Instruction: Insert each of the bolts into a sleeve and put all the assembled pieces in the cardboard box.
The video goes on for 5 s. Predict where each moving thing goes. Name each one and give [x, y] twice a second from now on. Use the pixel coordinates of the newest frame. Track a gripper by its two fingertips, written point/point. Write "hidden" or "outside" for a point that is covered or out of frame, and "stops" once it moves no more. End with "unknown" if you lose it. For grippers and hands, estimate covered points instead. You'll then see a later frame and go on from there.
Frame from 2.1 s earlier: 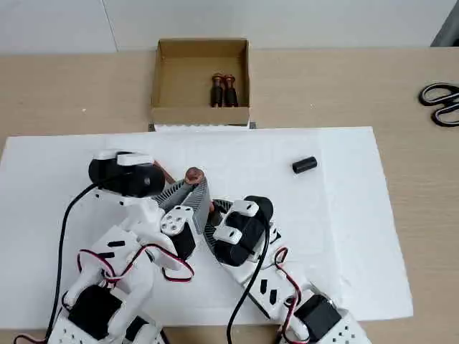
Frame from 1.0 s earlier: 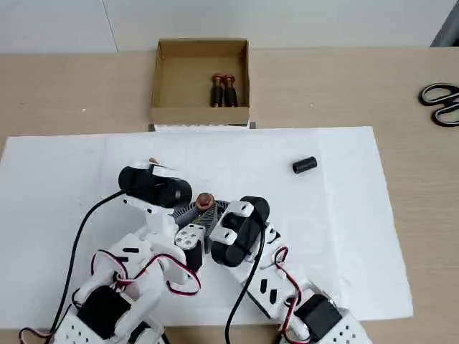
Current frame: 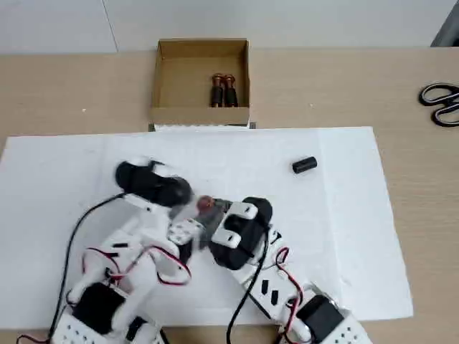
copper bolt: [212, 214] [217, 216] [244, 202] [244, 154] [225, 94] [201, 71] [201, 75] [194, 95] [189, 98] [185, 101] [184, 102]
black sleeve: [214, 216] [217, 216] [244, 202] [244, 154] [224, 92] [200, 70] [200, 73] [195, 97] [191, 100] [188, 103] [186, 105]
left gripper: [191, 195]/[223, 209] [181, 176]/[212, 184] [149, 180]/[163, 182] [134, 185]/[141, 185] [133, 189]/[140, 190] [133, 189]/[140, 190] [133, 192]/[140, 193] stops
right gripper: [205, 216]/[217, 201] [204, 216]/[216, 201] [230, 197]/[245, 186] [230, 148]/[247, 140] [212, 90]/[229, 83] [191, 73]/[207, 67] [191, 77]/[207, 70] [187, 80]/[214, 70] [199, 95]/[221, 84] [210, 109]/[228, 98] [227, 150]/[237, 135]

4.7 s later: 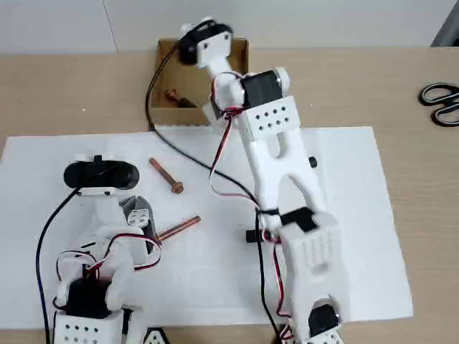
left gripper: [134, 196]/[141, 196] [134, 196]/[141, 196] [126, 190]/[132, 191] [107, 184]/[113, 183] [98, 185]/[104, 184] [98, 185]/[104, 184] [98, 185]/[104, 184] [98, 185]/[104, 184] [97, 176]/[106, 175] [97, 167]/[108, 166] [97, 158]/[110, 158]
right gripper: [214, 115]/[231, 104] [235, 173]/[240, 156] [251, 221]/[250, 200] [258, 242]/[256, 222] [259, 244]/[256, 227] [259, 243]/[257, 229] [257, 241]/[256, 227] [253, 237]/[253, 223] [274, 226]/[276, 211] [295, 214]/[298, 199] [316, 202]/[321, 188]

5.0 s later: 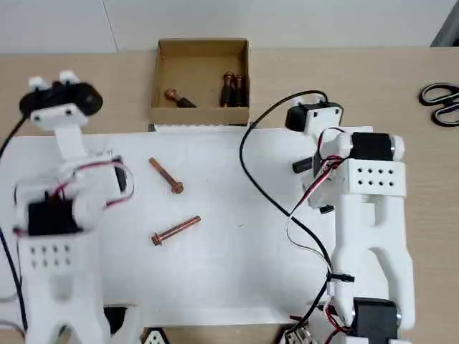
left gripper: [97, 158]/[110, 158] [116, 158]/[124, 164] [134, 158]/[137, 171] [144, 161]/[143, 178] [151, 162]/[150, 182] [161, 162]/[159, 180] [164, 162]/[160, 179] [164, 161]/[161, 183] [168, 166]/[164, 193] [169, 161]/[166, 184] [169, 161]/[166, 185]
right gripper: [316, 202]/[321, 188] [319, 203]/[324, 189] [323, 204]/[328, 190] [324, 207]/[329, 193] [327, 212]/[332, 197] [334, 213]/[339, 199] stops

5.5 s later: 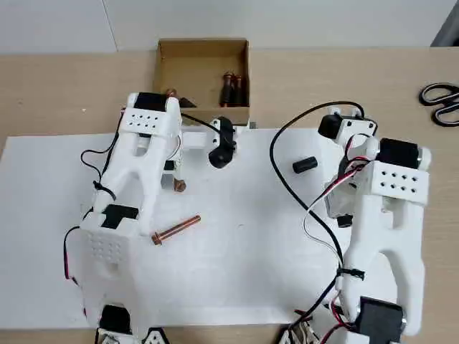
copper bolt: [166, 177] [166, 179] [167, 178] [174, 148] [171, 114] [156, 91] [127, 107] [126, 126] [125, 153] [150, 168] [181, 178]
black sleeve: hidden hidden hidden hidden hidden hidden [334, 193] [300, 192] [261, 198] [237, 205] [217, 212]
left gripper: [169, 163]/[166, 188] [170, 171]/[168, 186] [172, 173]/[170, 184] [180, 143]/[178, 154] [173, 108]/[176, 118] [154, 84]/[165, 93] [121, 100]/[137, 104] [116, 118]/[134, 117] [114, 145]/[132, 138] [135, 160]/[154, 152] [163, 171]/[181, 163]
right gripper: [335, 214]/[340, 200] [335, 214]/[340, 200] [335, 214]/[340, 200] [330, 214]/[340, 202] [327, 212]/[340, 202] [326, 210]/[341, 202] [324, 199]/[342, 196] [288, 189]/[307, 184] [250, 195]/[266, 184] [226, 203]/[241, 191] [205, 211]/[219, 199]

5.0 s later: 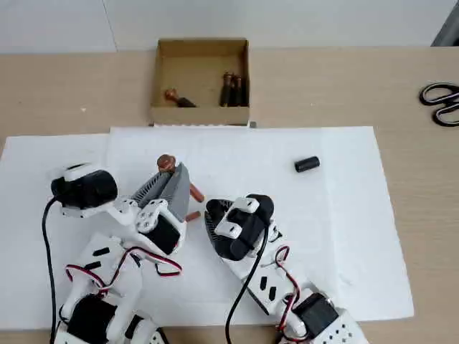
copper bolt: [181, 178] [192, 186] [196, 189] [199, 191] [203, 196] [205, 206] [206, 213] [208, 212] [209, 209] [210, 207] [212, 212]
left gripper: [163, 171]/[181, 163] [175, 176]/[193, 169] [180, 177]/[198, 172] [184, 178]/[202, 175] [190, 183]/[207, 180] [193, 194]/[209, 193] [195, 204]/[212, 204] [197, 205]/[213, 206] [198, 202]/[213, 203] [197, 199]/[214, 201] [191, 195]/[216, 200]

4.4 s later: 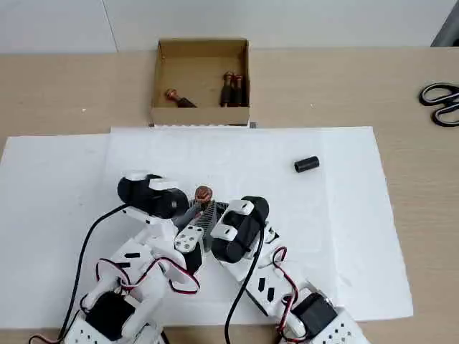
copper bolt: [209, 206] [212, 211] [214, 215] [217, 214] [238, 202] [270, 181] [266, 144] [242, 94] [224, 66] [214, 74] [203, 90]
black sleeve: [214, 216] [214, 216] [215, 215] [216, 214] [237, 201] [269, 181] [265, 144] [241, 92] [223, 64] [213, 73] [203, 90]
left gripper: [199, 200]/[214, 201] [193, 196]/[216, 200] [185, 189]/[215, 197] [171, 176]/[201, 180] [127, 167]/[138, 168] [117, 177]/[124, 177] [119, 187]/[126, 187] stops
right gripper: [204, 216]/[217, 202] [204, 216]/[217, 202] [204, 215]/[217, 201] [204, 214]/[218, 201] [223, 199]/[240, 189] [254, 177]/[272, 170] [251, 142]/[269, 135] [230, 96]/[247, 89] [214, 70]/[231, 63] [205, 77]/[221, 70] [195, 86]/[217, 78]

